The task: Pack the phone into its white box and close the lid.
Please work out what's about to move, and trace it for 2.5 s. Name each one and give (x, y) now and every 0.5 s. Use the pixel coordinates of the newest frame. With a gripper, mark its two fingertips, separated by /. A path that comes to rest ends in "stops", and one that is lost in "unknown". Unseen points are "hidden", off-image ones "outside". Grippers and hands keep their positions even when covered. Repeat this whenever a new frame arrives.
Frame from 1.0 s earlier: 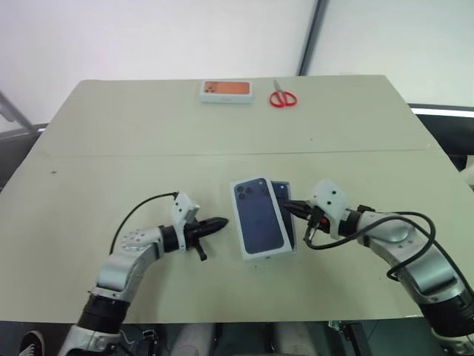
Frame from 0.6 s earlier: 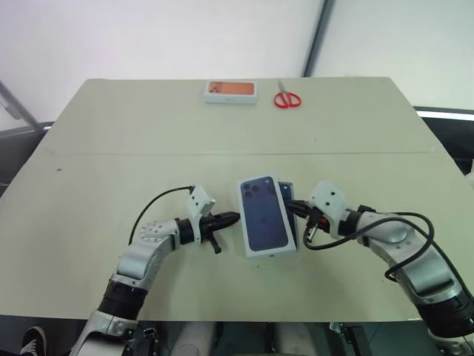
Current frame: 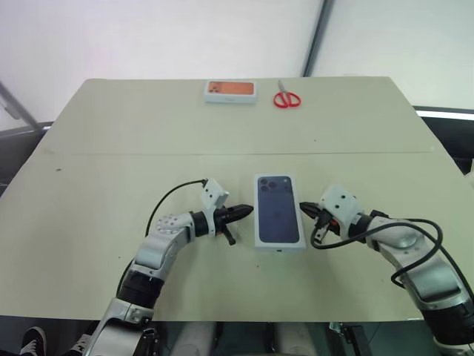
left gripper: (253, 208)/(253, 210) (251, 204)/(250, 206) (247, 199)/(246, 201) (257, 179)/(256, 182) (262, 194)/(265, 200) (211, 185)/(223, 200)
right gripper: (300, 203)/(299, 205) (304, 208)/(303, 210) (308, 208)/(307, 210) (304, 180)/(303, 182) (287, 204)/(284, 211) (300, 195)/(288, 216)

